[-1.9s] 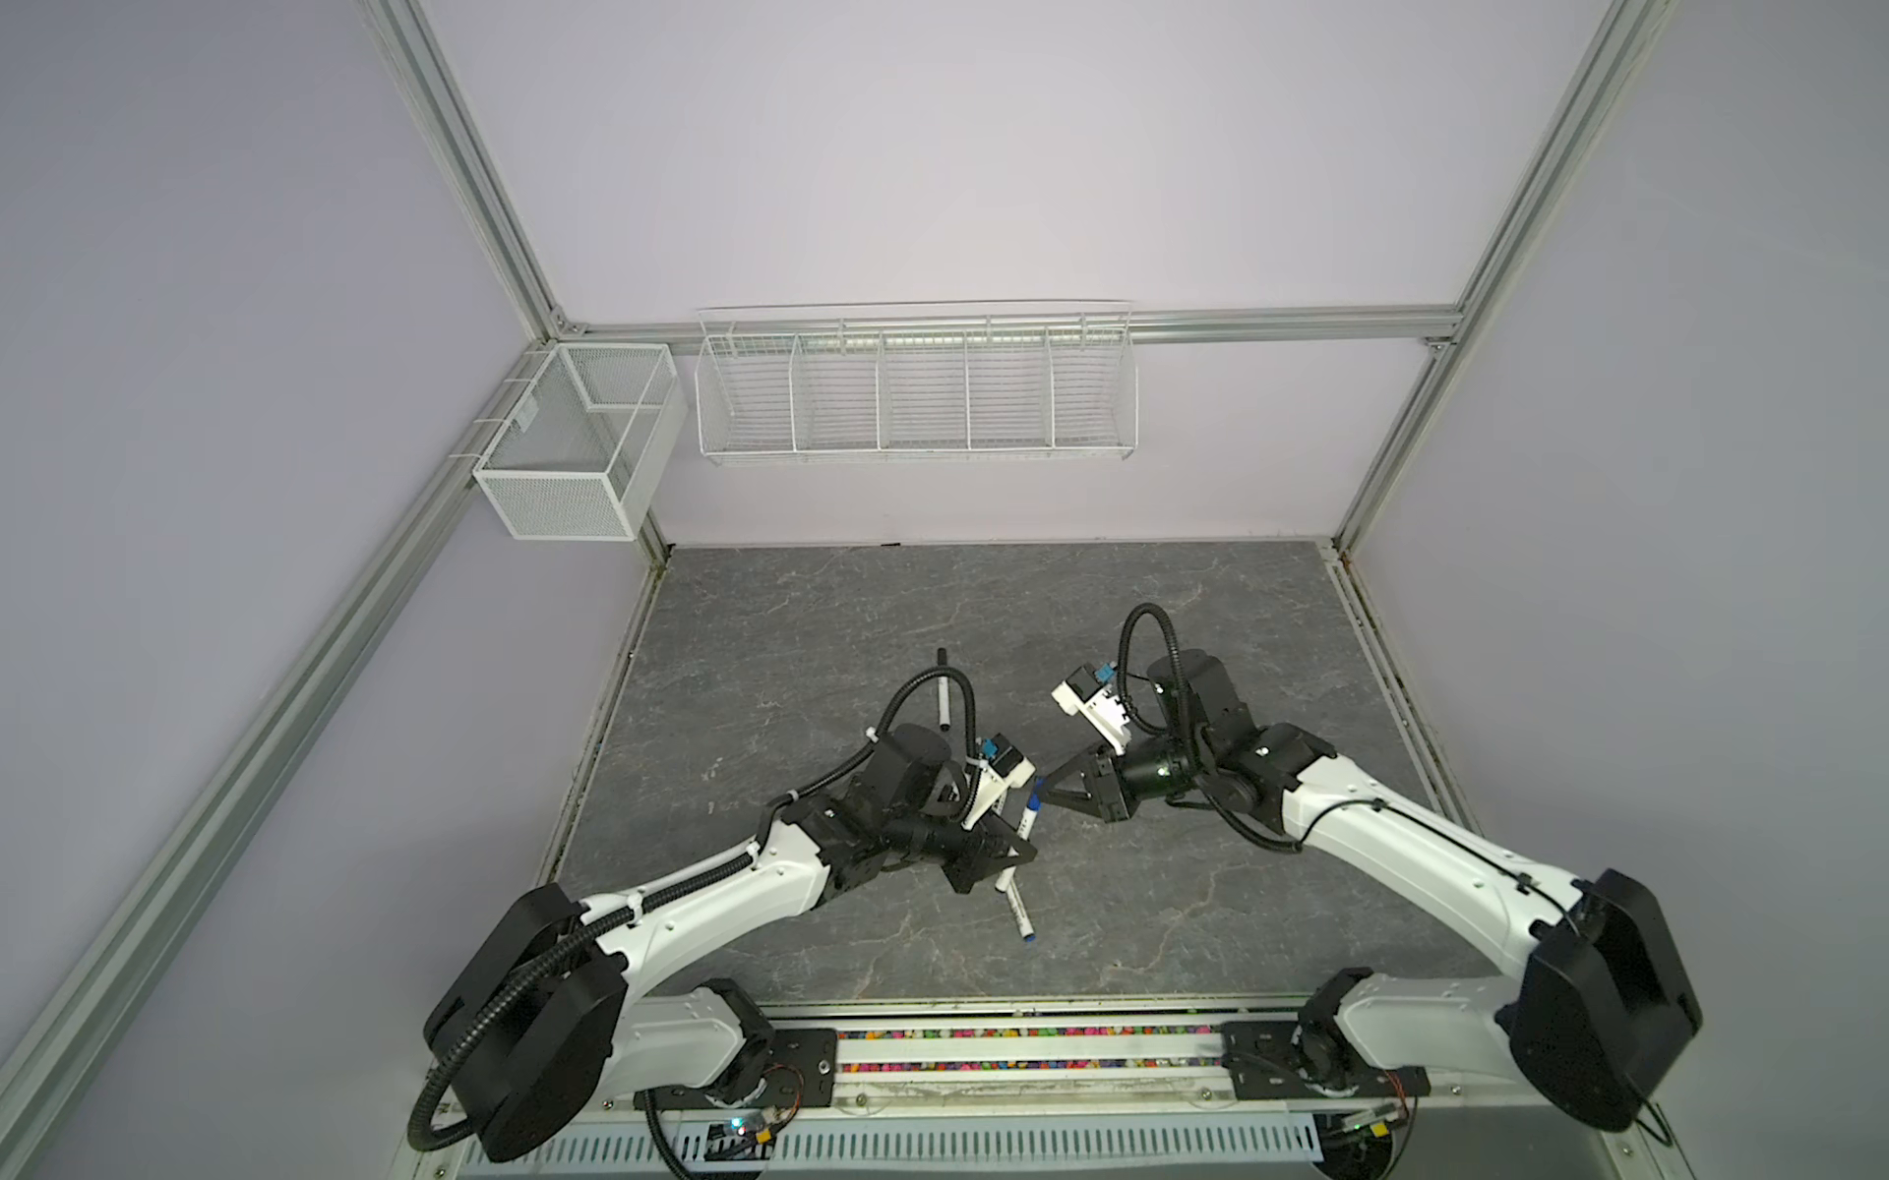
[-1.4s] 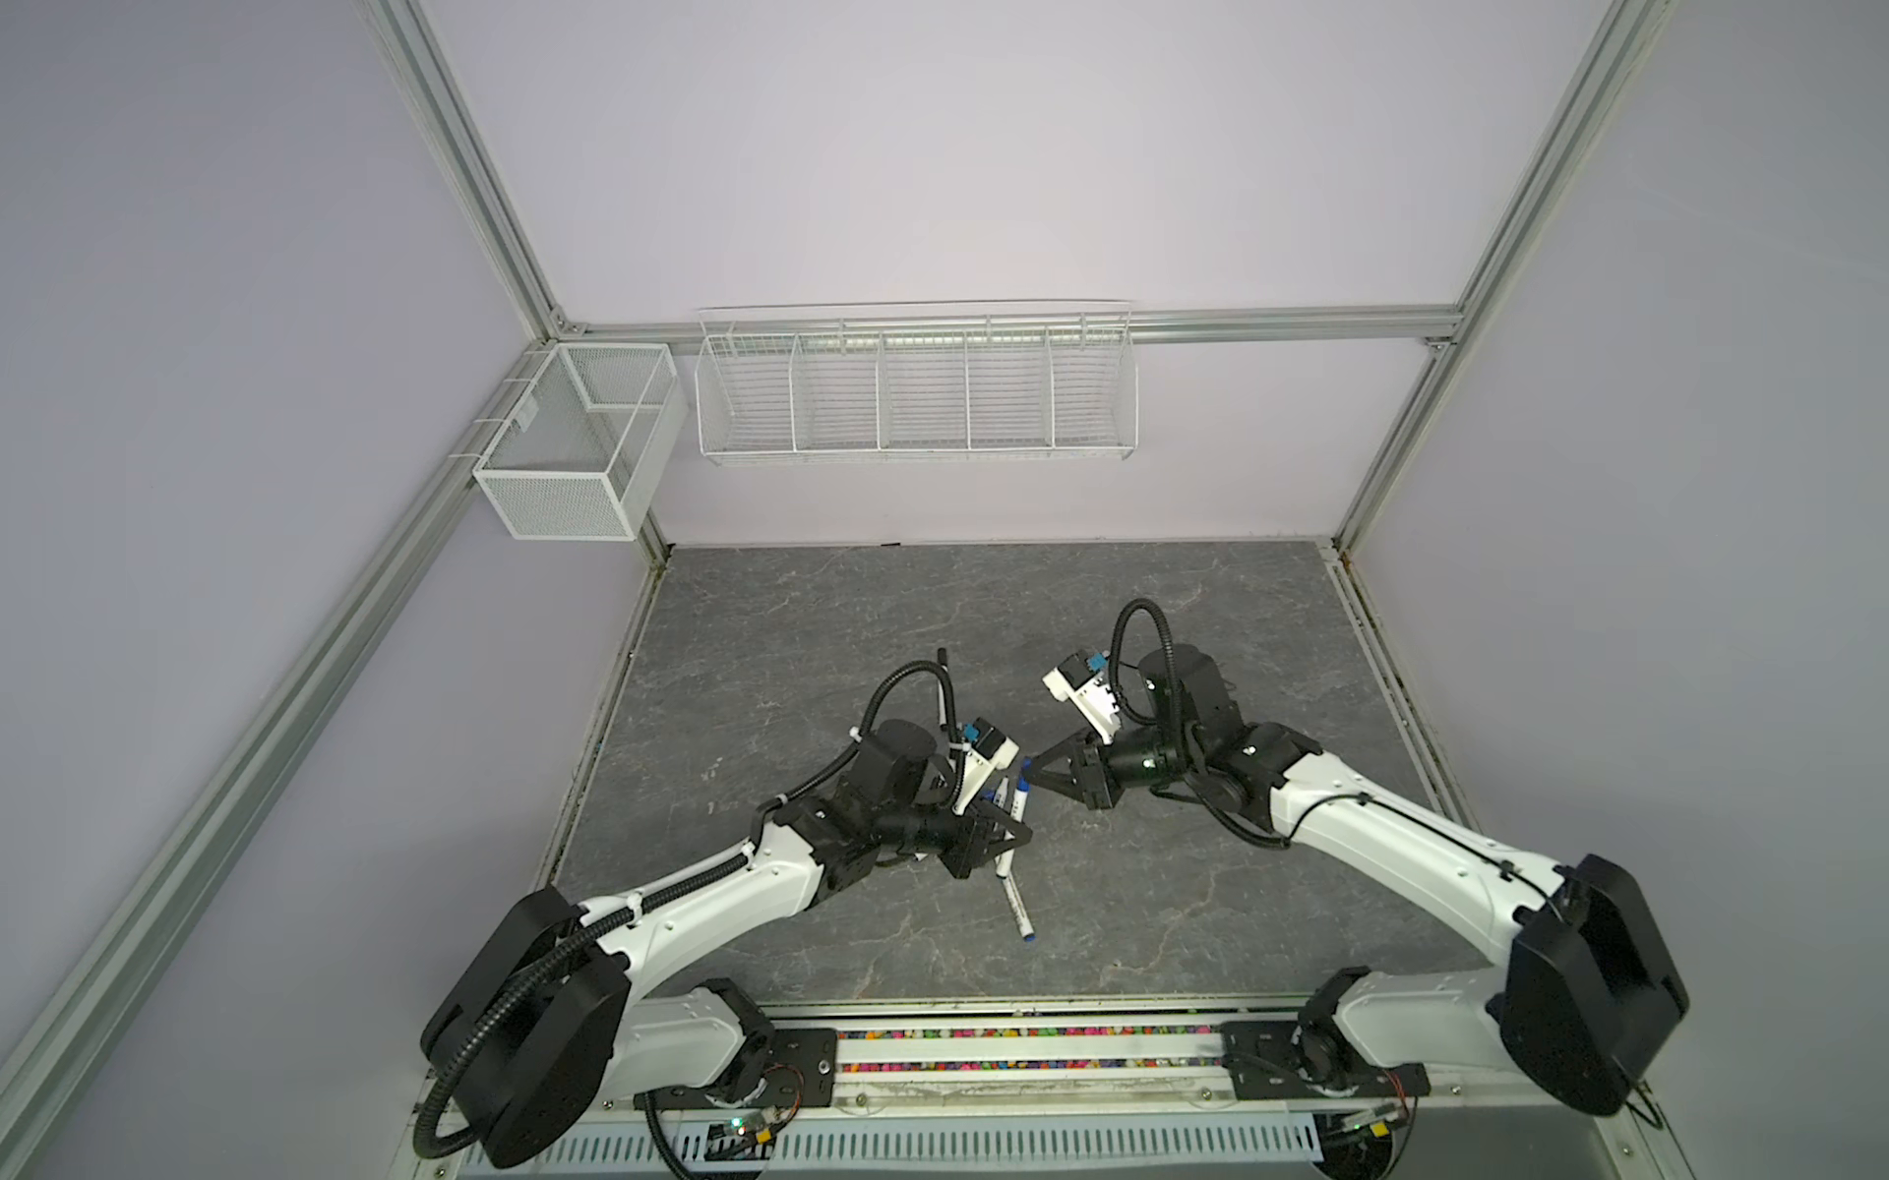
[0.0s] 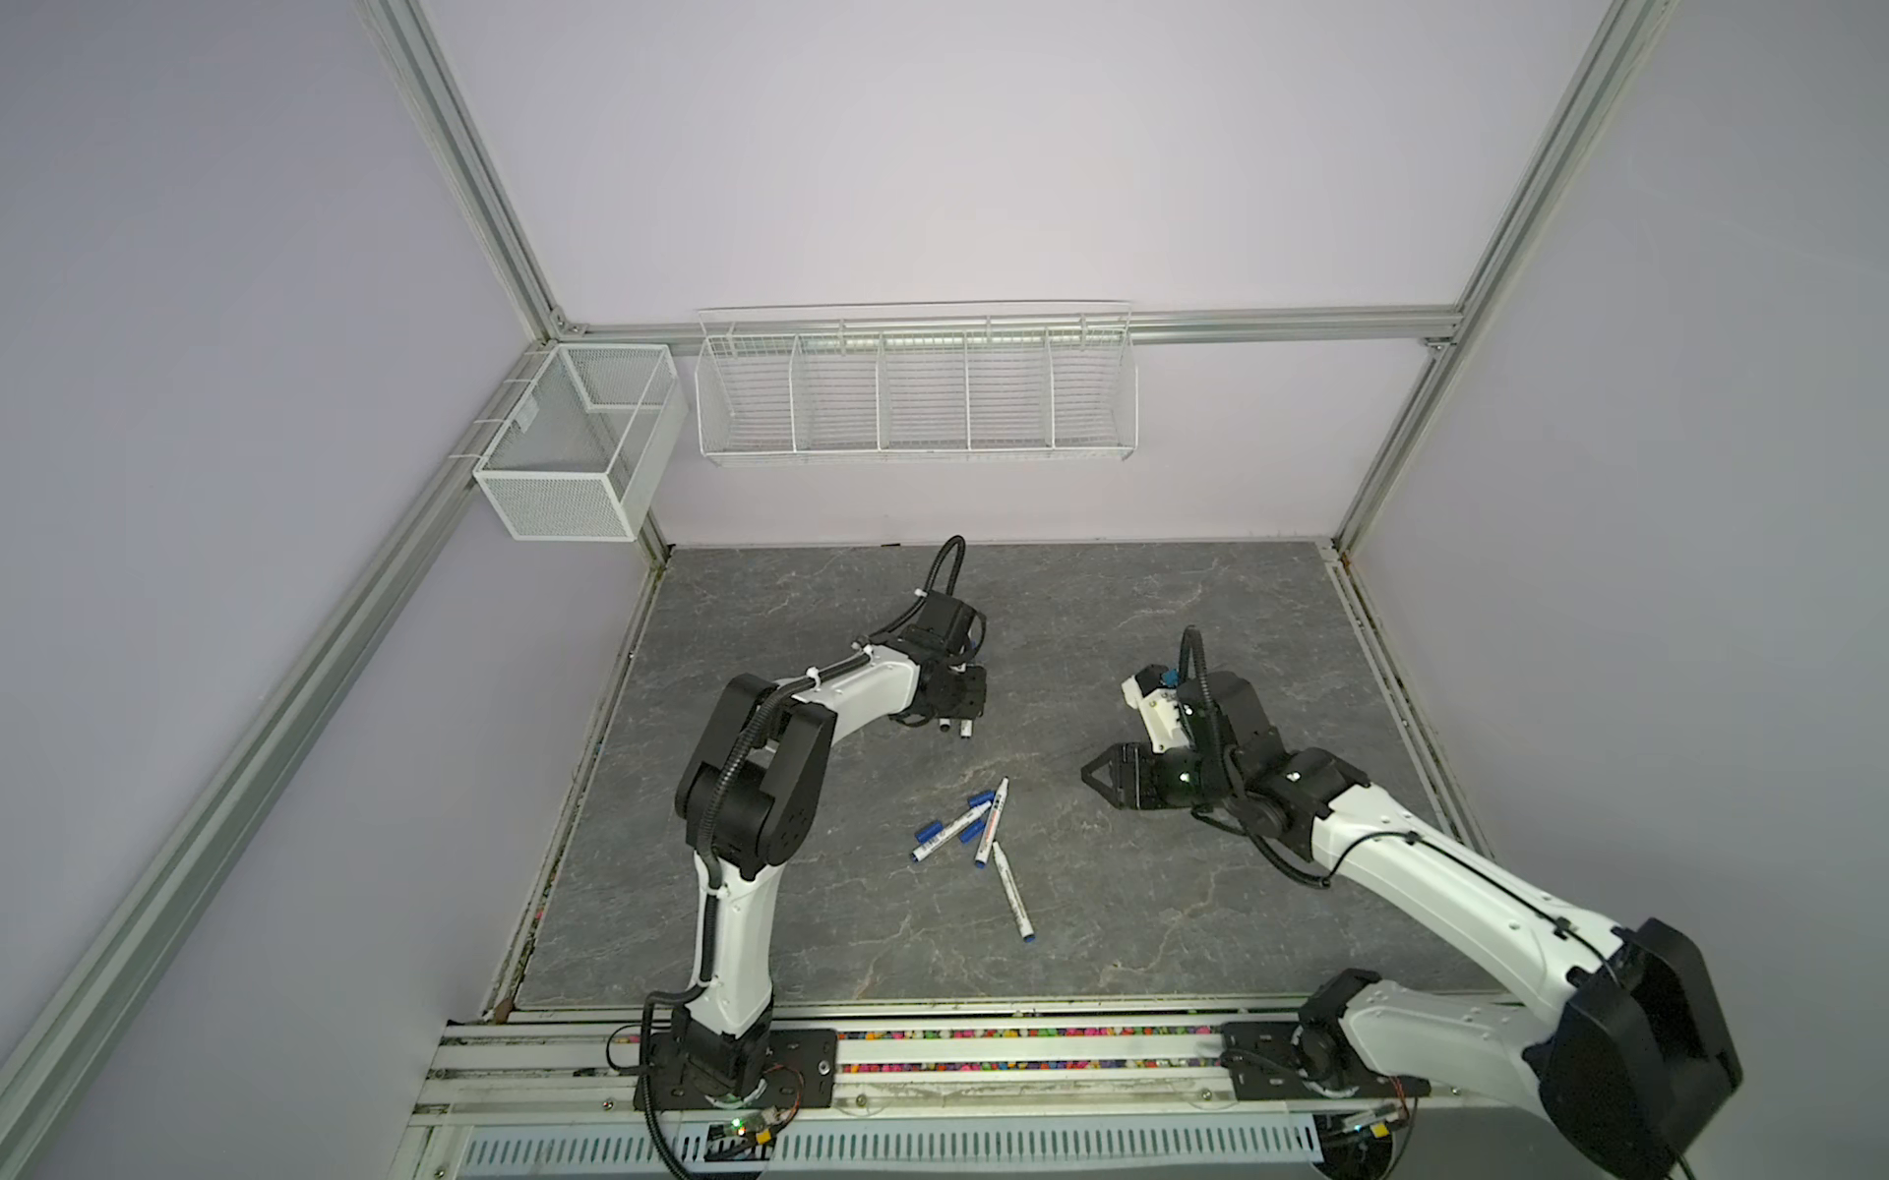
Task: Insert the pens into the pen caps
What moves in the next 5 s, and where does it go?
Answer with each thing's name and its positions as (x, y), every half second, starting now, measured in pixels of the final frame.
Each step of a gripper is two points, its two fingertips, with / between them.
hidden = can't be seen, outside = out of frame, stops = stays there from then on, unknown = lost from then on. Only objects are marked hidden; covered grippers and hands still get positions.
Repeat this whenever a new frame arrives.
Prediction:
white marker pen: (1012, 891) (1012, 891) (1012, 891) (1012, 891) (1012, 891) (1014, 890) (1030, 880) (1074, 841) (1039, 746) (1021, 740) (1006, 740)
left gripper: (959, 711)/(974, 711) (953, 714)/(980, 714) (956, 735)/(977, 737) (931, 813)/(952, 815) (909, 832)/(930, 835) (894, 816)/(914, 819) (898, 812)/(918, 816) (933, 814)/(948, 823) (1018, 779)/(1030, 796) (1021, 755)/(1033, 770) (1003, 755)/(1015, 764)
right gripper: (1080, 779)/(1086, 764) (1083, 785)/(1089, 770) (1086, 785)/(1092, 770) (1063, 799)/(1069, 785) (1028, 839)/(1043, 829) (998, 886)/(1022, 880) (1021, 884)/(1036, 878) (1066, 850)/(1080, 844) (1030, 735)/(1039, 726) (1012, 729)/(1021, 720) (1006, 735)/(1015, 720)

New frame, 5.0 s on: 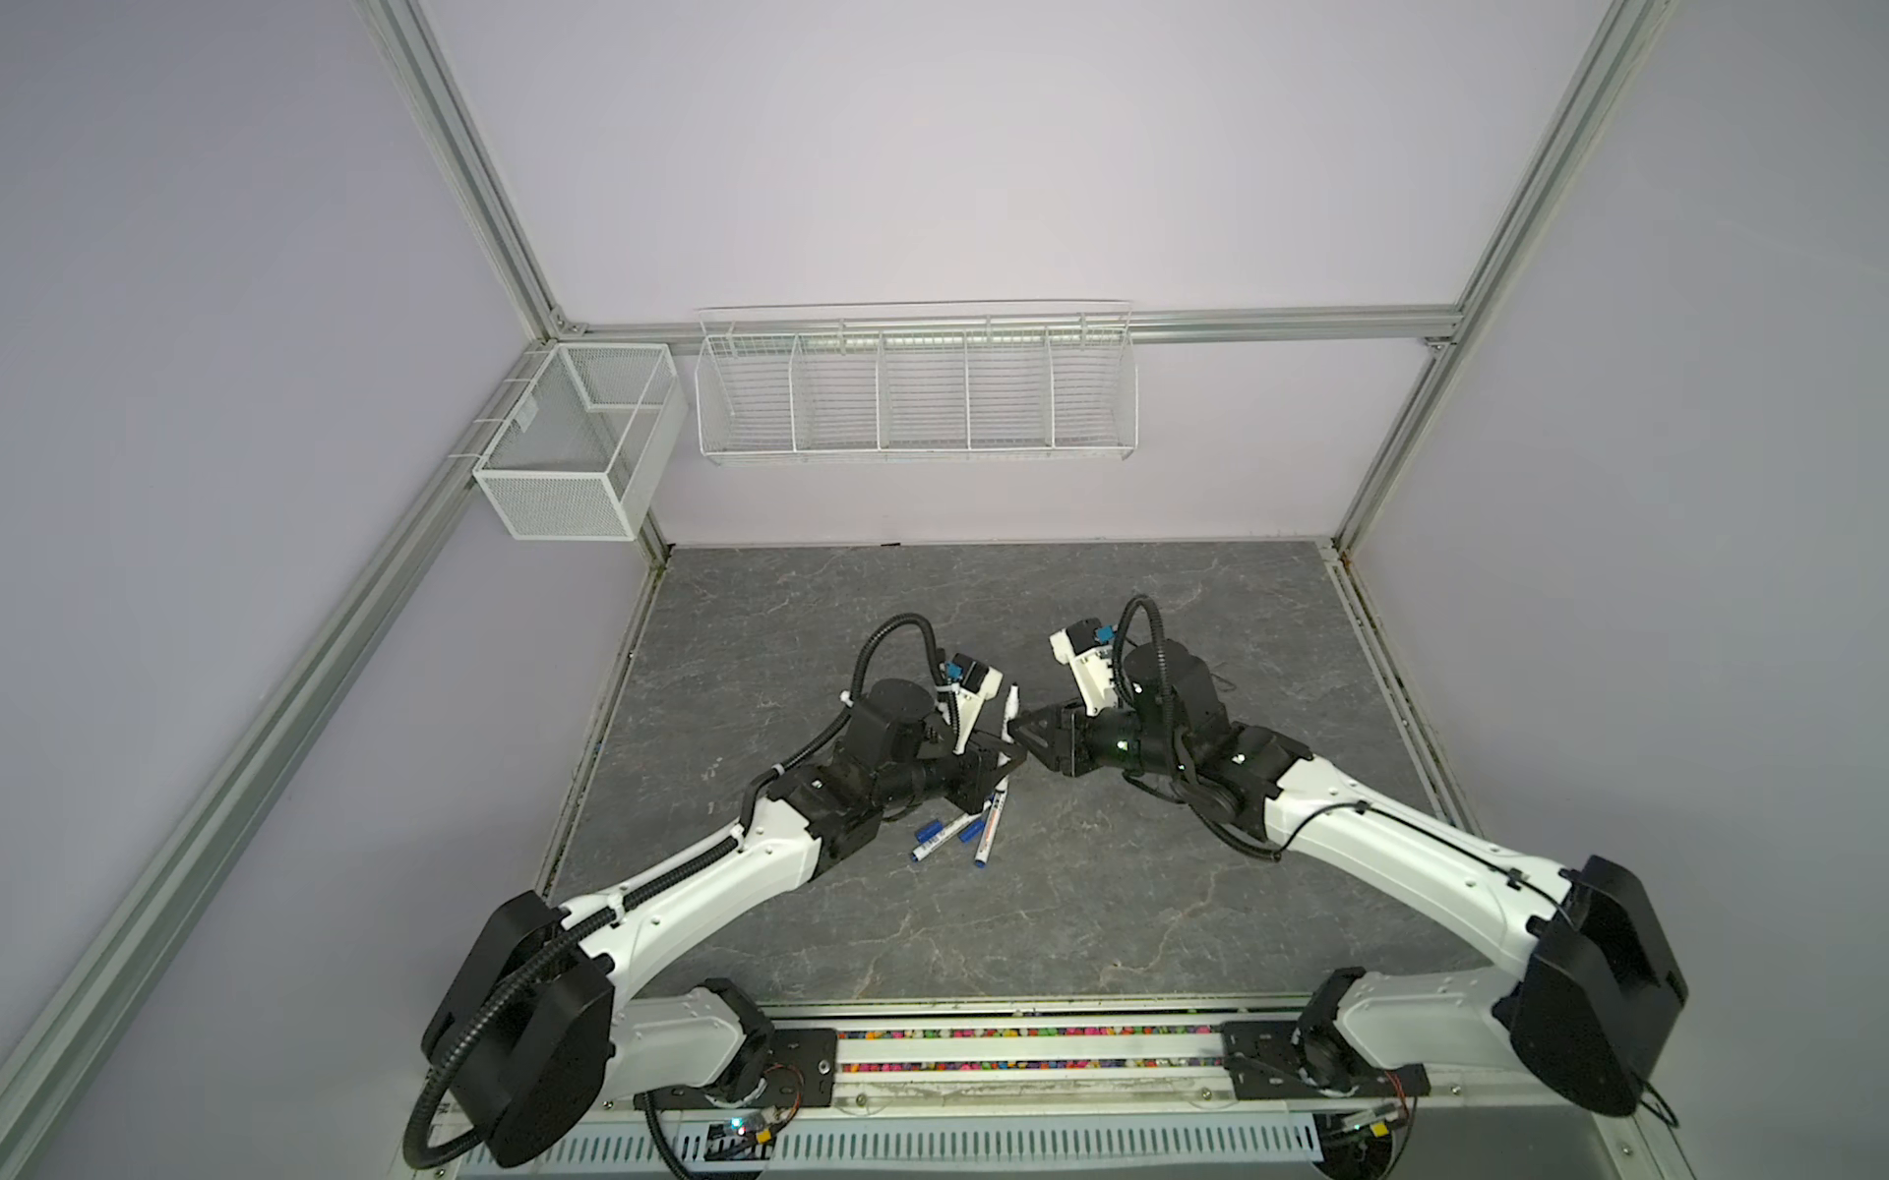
white marker pen: (1006, 740) (884, 708) (797, 702) (797, 705) (800, 708) (806, 708) (805, 709) (803, 711) (808, 713) (849, 720) (950, 728)
blue pen cap: (927, 832) (927, 832) hidden hidden hidden hidden hidden hidden hidden hidden (1032, 712)
left gripper: (1003, 755)/(1015, 764) (900, 753)/(912, 759) (835, 749)/(847, 755) (838, 756)/(850, 762) (841, 761)/(853, 767) (844, 761)/(856, 767) (843, 762)/(855, 768) (841, 764)/(853, 770) (843, 763)/(855, 769) (871, 760)/(883, 766) (963, 758)/(975, 767)
right gripper: (1006, 735)/(1015, 720) (950, 798)/(971, 794) (912, 835)/(936, 829) (914, 841)/(936, 836) (926, 846)/(941, 840) (934, 847)/(949, 841) (922, 840)/(937, 834) (913, 831)/(928, 825) (920, 825)/(935, 820) (949, 801)/(963, 794) (1026, 709)/(1034, 700)

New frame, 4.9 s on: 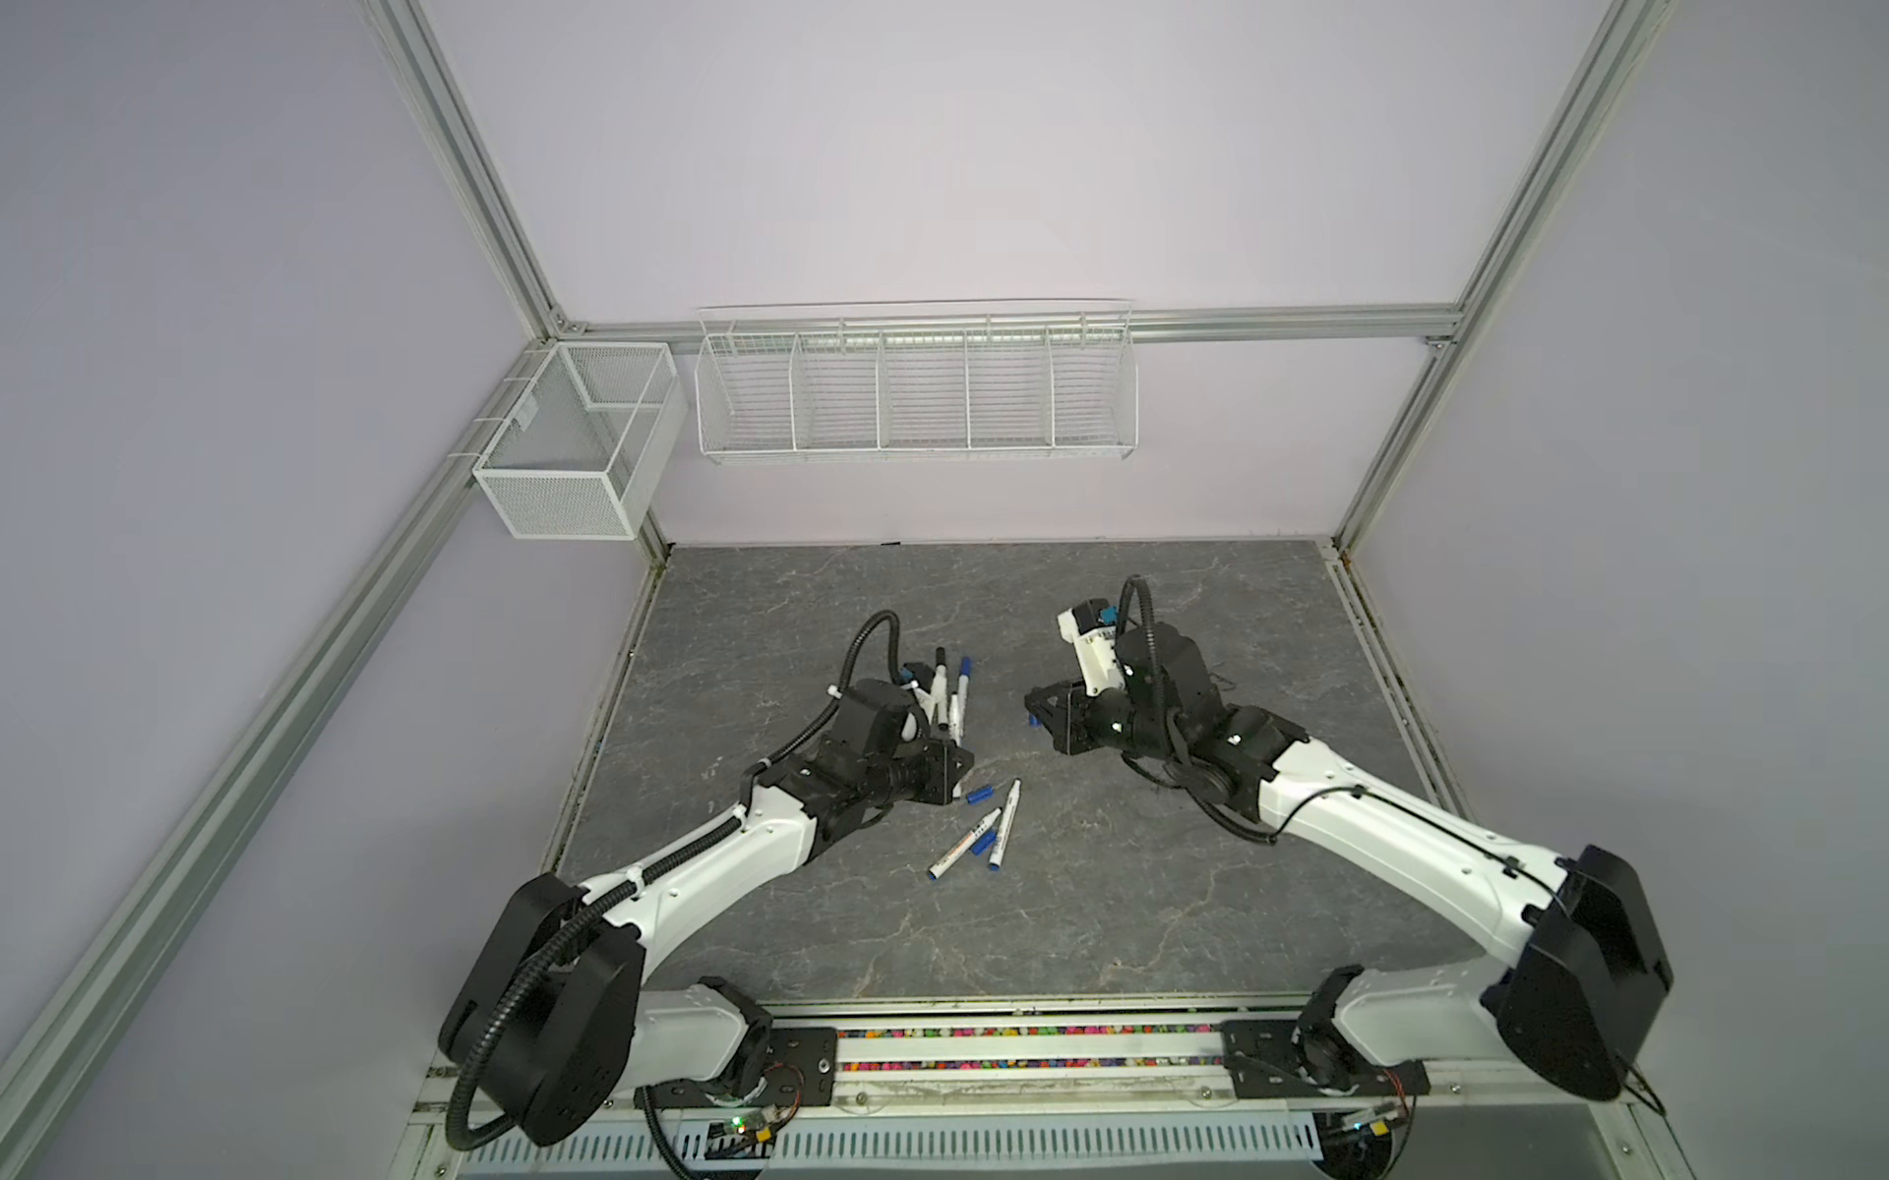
white marker pen: (941, 723) (984, 749) (1011, 763) (1012, 760) (1012, 759) (1012, 762) (1016, 767) (1025, 775) (1030, 784) (1025, 772) (1012, 726)
blue pen cap: (1033, 714) (1026, 707) (1021, 701) (1021, 699) (1021, 700) (1021, 707) (1026, 715) (1036, 724) (1041, 736) (1032, 727) (1016, 679)
left gripper: (956, 755)/(968, 764) (991, 768)/(1003, 777) (1014, 775)/(1025, 784) (1015, 773)/(1027, 782) (1015, 773)/(1027, 782) (1015, 775)/(1027, 784) (1019, 778)/(1031, 787) (1028, 784)/(1040, 793) (1033, 793)/(1045, 803) (1029, 781)/(1040, 792) (1018, 735)/(1029, 744)
right gripper: (1027, 711)/(1036, 702) (1020, 702)/(1029, 693) (1015, 694)/(1024, 685) (1015, 689)/(1024, 680) (1015, 692)/(1024, 683) (1015, 698)/(1024, 689) (1020, 706)/(1028, 697) (1030, 715)/(1039, 706) (1037, 726)/(1045, 717) (1041, 749)/(1047, 739) (1047, 786)/(1053, 772)

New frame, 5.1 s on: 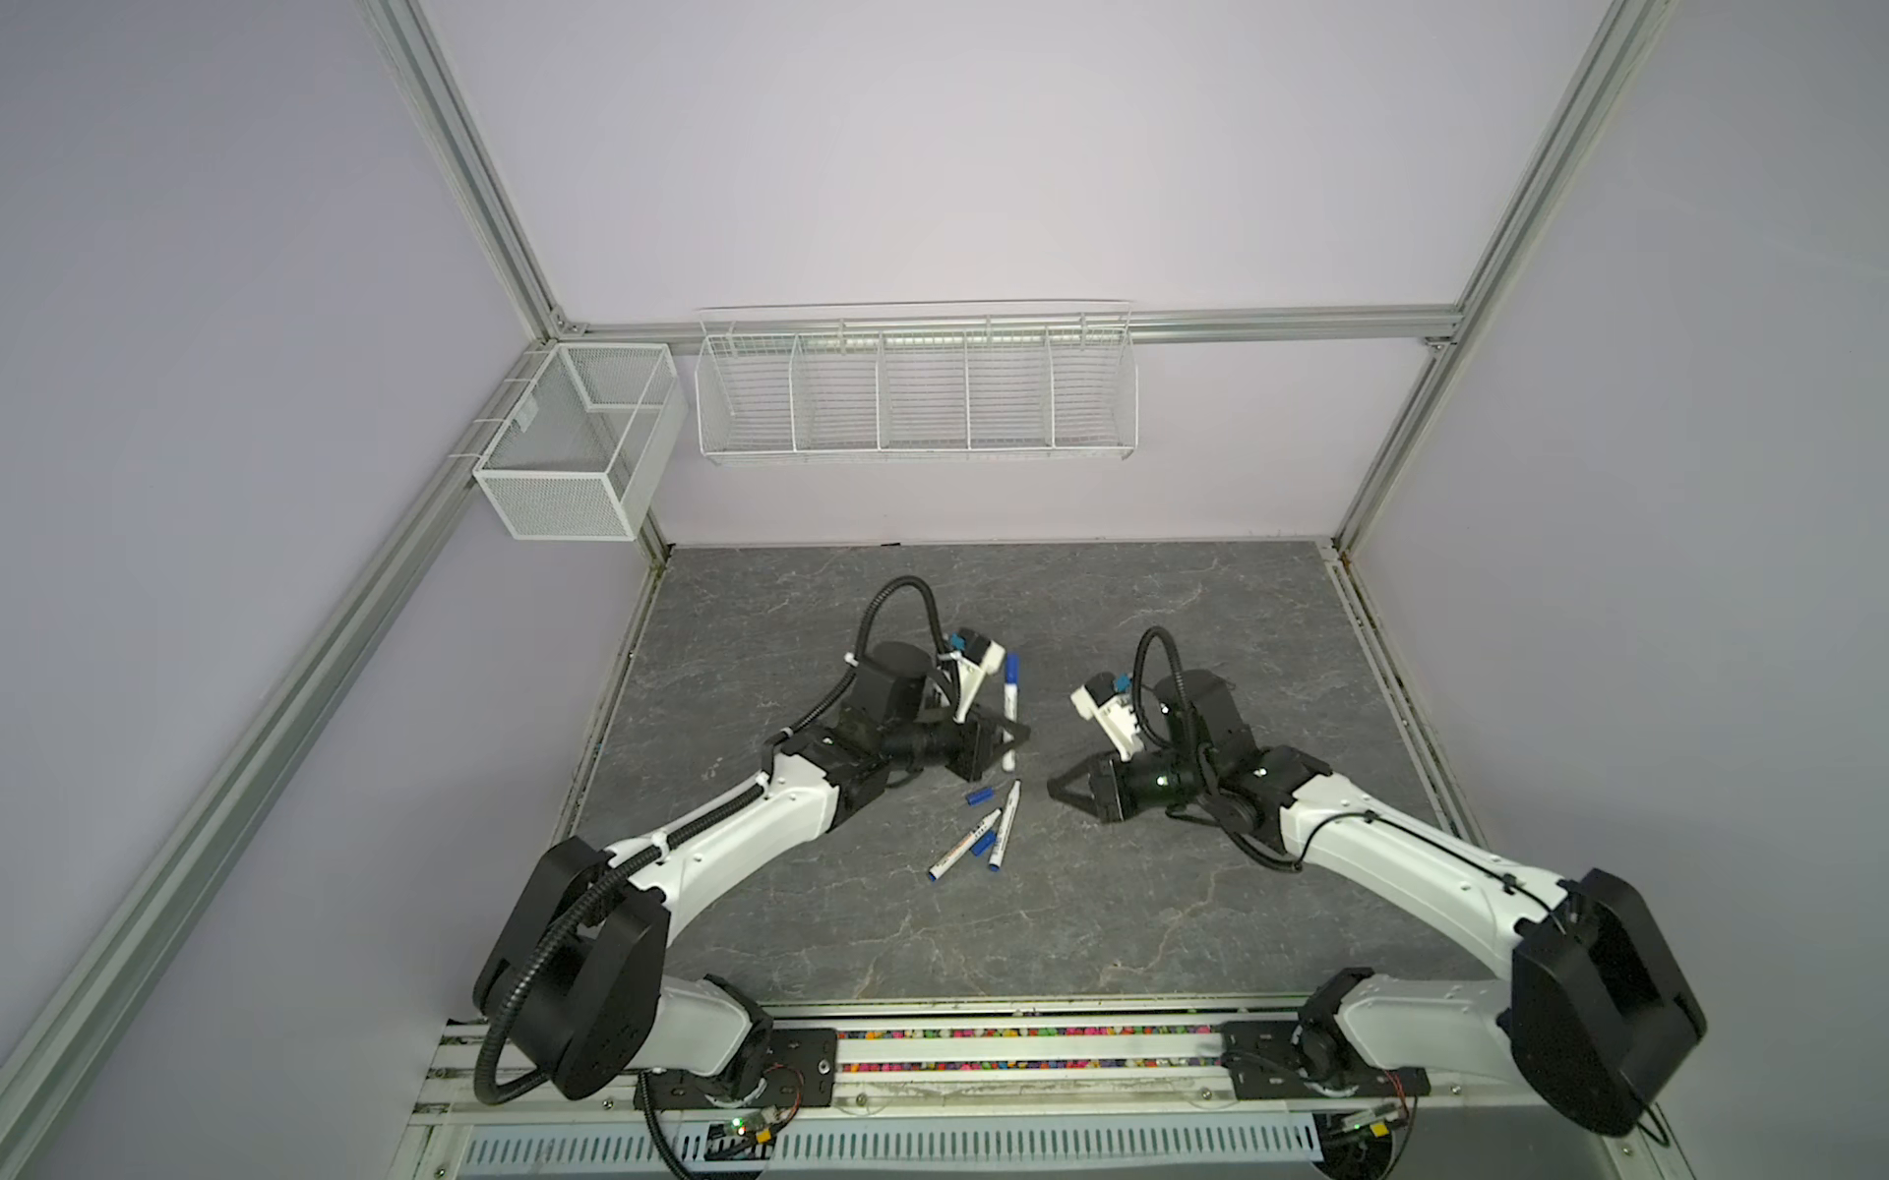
white marker pen: (1009, 717) (987, 673) (977, 692) (982, 720) (992, 723) (992, 723) (992, 723) (992, 723) (992, 723) hidden hidden
blue pen cap: (1012, 670) (980, 625) (976, 654) (989, 686) (1012, 693) (1012, 693) (1012, 693) (1012, 693) (1012, 693) hidden hidden
white marker pen: (1003, 826) (1003, 826) (1003, 826) (1003, 826) (1003, 826) (1003, 826) hidden (1006, 826) (1020, 826) (1036, 816) (1061, 800)
left gripper: (1015, 726)/(1027, 735) (993, 684)/(1005, 690) (974, 709)/(986, 709) (973, 735)/(989, 735) (967, 745)/(993, 748) (979, 821)/(1004, 828) (983, 862)/(1009, 869) (997, 851)/(1023, 856) (1009, 850)/(1021, 855) (1024, 833)/(1036, 840) (1049, 805)/(1061, 814)
right gripper: (1048, 794)/(1054, 779) (1068, 830)/(1071, 816) (1072, 835)/(1078, 820) (1075, 838)/(1081, 823) (1078, 838)/(1083, 823) (1080, 835)/(1086, 821) (1083, 832)/(1089, 817) (1086, 829)/(1092, 814) (1089, 826)/(1095, 811) (1091, 813)/(1097, 798) (1090, 797)/(1095, 782)

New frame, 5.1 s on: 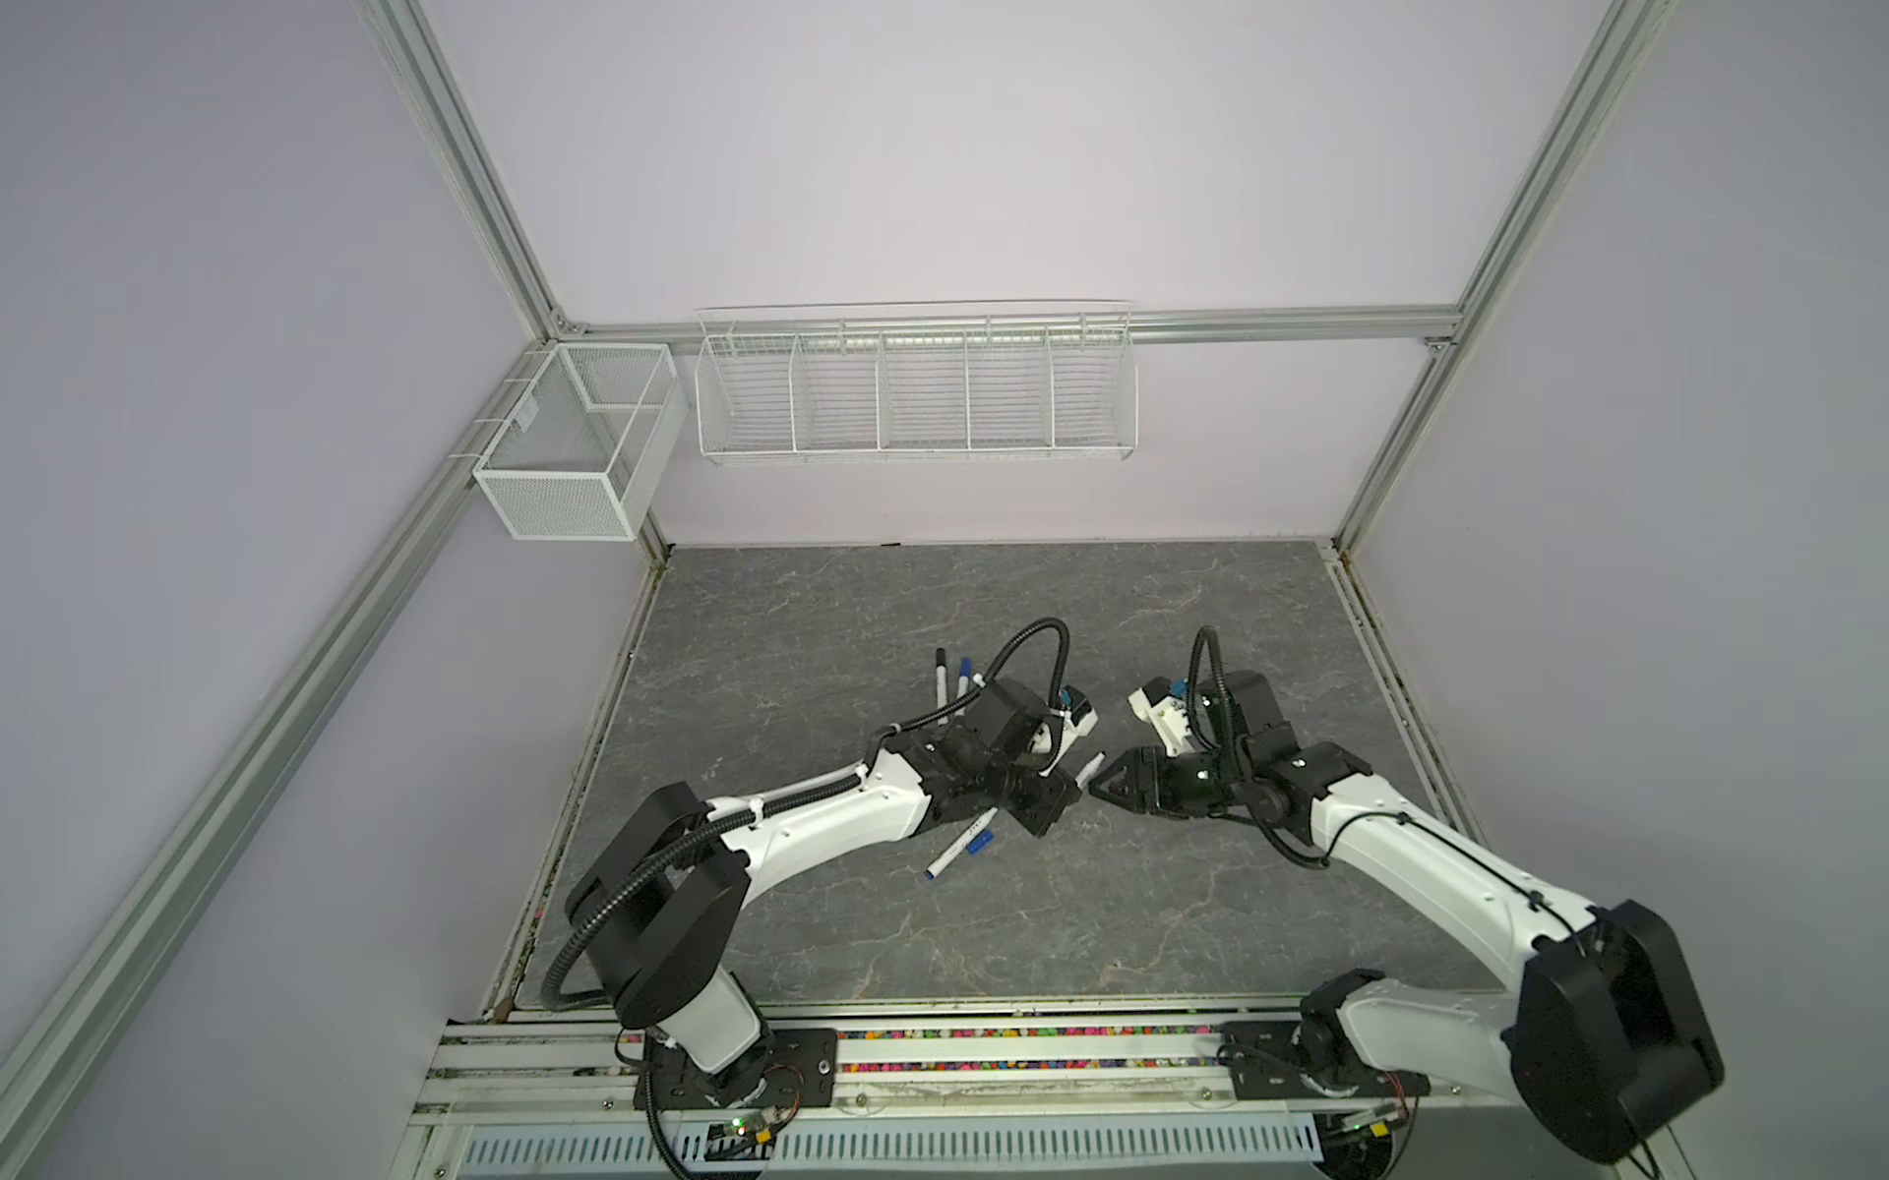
white marker pen: (1066, 796) (1071, 799) (1069, 797) (1067, 796) (992, 761) (853, 693) (836, 706) stops
blue pen cap: (980, 844) (980, 844) (980, 844) (980, 844) (980, 844) (980, 844) (980, 844) (980, 844) (980, 844) (995, 860) (1010, 881)
left gripper: (1054, 799)/(1066, 808) (1057, 805)/(1069, 814) (1059, 803)/(1071, 811) (1058, 802)/(1070, 811) (994, 783)/(1006, 791) (877, 746)/(888, 752) (866, 765)/(877, 771) stops
right gripper: (1089, 794)/(1095, 779) (1073, 781)/(1082, 766) (1069, 779)/(1078, 764) (1068, 777)/(1077, 762) (1028, 777)/(1039, 764) (956, 779)/(974, 770) (948, 790)/(972, 783) (962, 799)/(989, 791) (979, 807)/(996, 800) (1008, 812)/(1023, 806) (1001, 800)/(1015, 796)

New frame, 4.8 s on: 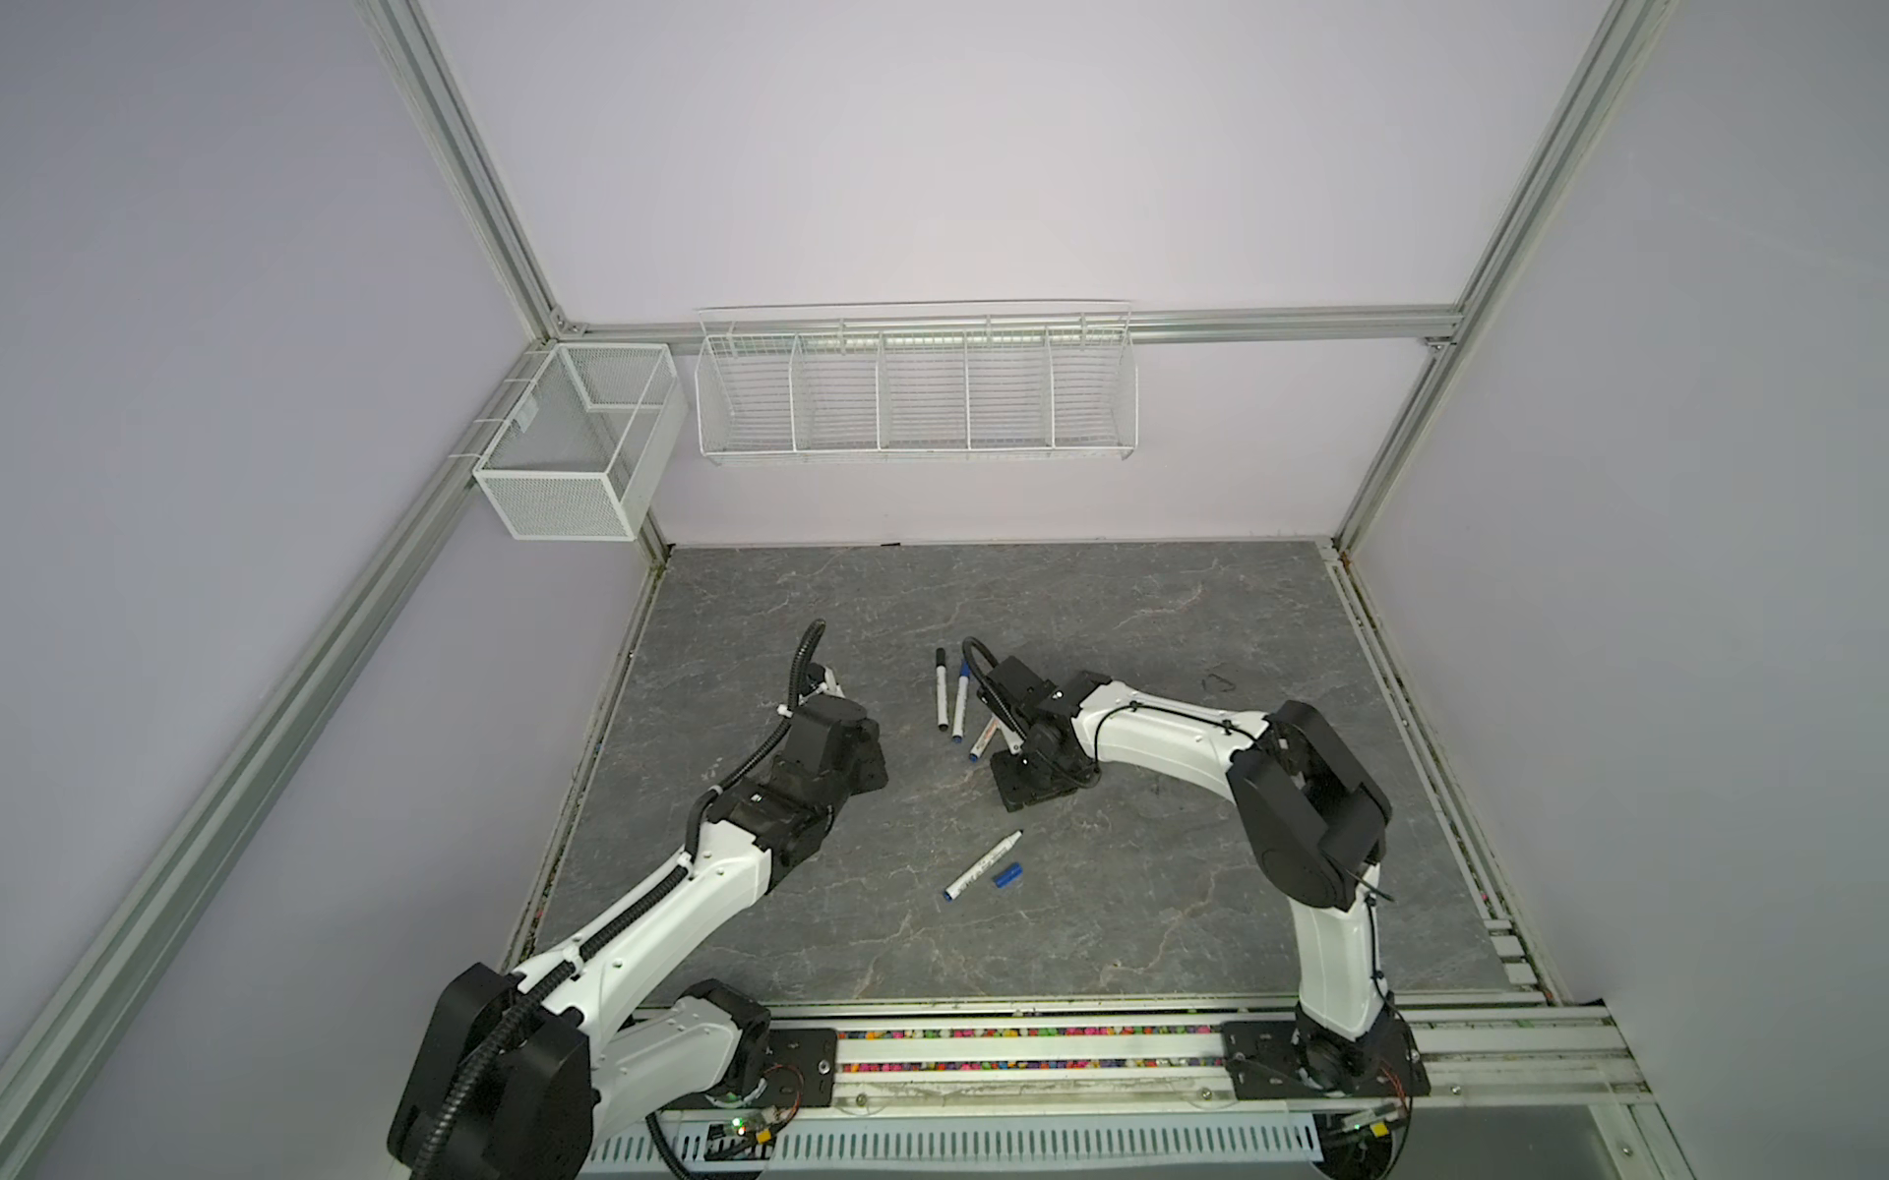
white marker pen: (838, 711) (847, 714) (855, 714) (882, 724) (948, 754) (993, 776) (995, 776) (995, 776) (1009, 769) (1015, 786) (1018, 800)
blue pen cap: hidden hidden hidden hidden hidden (1011, 698) (1003, 710) (1006, 720) (1016, 718) (1023, 736) (1029, 752)
left gripper: (868, 770)/(880, 776) (874, 773)/(886, 779) (877, 771)/(889, 777) (892, 773)/(905, 777) (946, 779)/(959, 784) (993, 782)/(1005, 791) (995, 782)/(1006, 791) (997, 782)/(1009, 791) (1012, 772)/(1024, 781) (1018, 789)/(1029, 798) (1023, 805)/(1035, 814)
right gripper: (1003, 805)/(1018, 799) (995, 791)/(1009, 788) (1024, 879)/(1038, 874) (1043, 874)/(1056, 868) (1031, 751)/(1042, 744) (1002, 691)/(1011, 682) (997, 703)/(1005, 694) (1000, 716)/(1009, 708) (1015, 710)/(1024, 702) (1021, 727)/(1029, 718) (1026, 743)/(1035, 735)

